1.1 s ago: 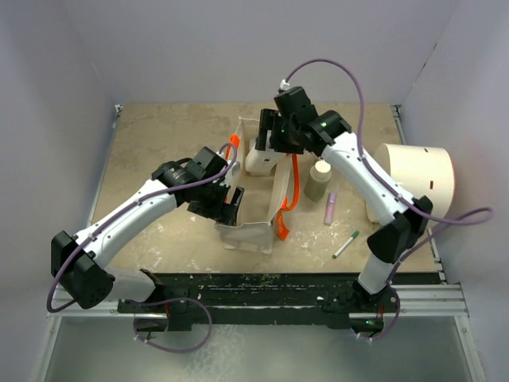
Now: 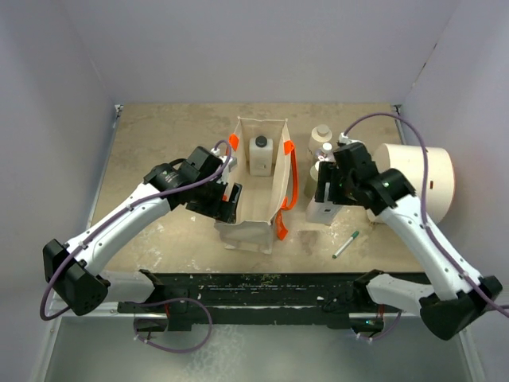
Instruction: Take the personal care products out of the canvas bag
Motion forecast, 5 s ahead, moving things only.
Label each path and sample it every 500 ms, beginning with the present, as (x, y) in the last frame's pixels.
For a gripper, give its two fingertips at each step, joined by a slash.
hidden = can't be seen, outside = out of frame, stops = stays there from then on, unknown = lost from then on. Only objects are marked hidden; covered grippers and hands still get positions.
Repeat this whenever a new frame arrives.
white bottle with black cap: (324, 204) (314, 194) stops
robot's left gripper: (210, 212)/(235, 220) (210, 213)/(235, 220) (210, 212)/(235, 219) (210, 212)/(235, 219) (206, 212)/(233, 220) (197, 205)/(225, 213) stops
robot's right gripper: (317, 195)/(343, 197) (303, 184)/(327, 186) (301, 176)/(330, 180) (287, 139)/(319, 141) (245, 146)/(274, 145) (246, 144)/(273, 144) (249, 142)/(274, 144) (249, 146)/(276, 148) (250, 149)/(273, 151) (251, 150)/(273, 151) (251, 141)/(274, 144)

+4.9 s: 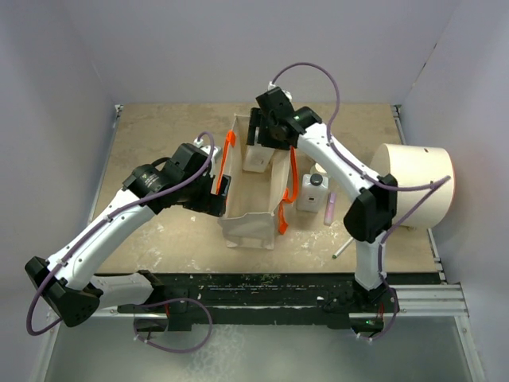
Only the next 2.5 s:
white bottle with black cap: (259, 152) (267, 151) (297, 166) (319, 197) (318, 211) (312, 206)
robot's left gripper: (195, 202)/(224, 210) (196, 200)/(225, 208) (202, 199)/(230, 207) (203, 196)/(231, 204) (203, 193)/(231, 201) (203, 192)/(232, 199)
robot's right gripper: (250, 143)/(273, 146) (262, 141)/(283, 149) (297, 137)/(314, 150) (329, 196)/(354, 200) (312, 198)/(335, 200) (305, 198)/(328, 199)

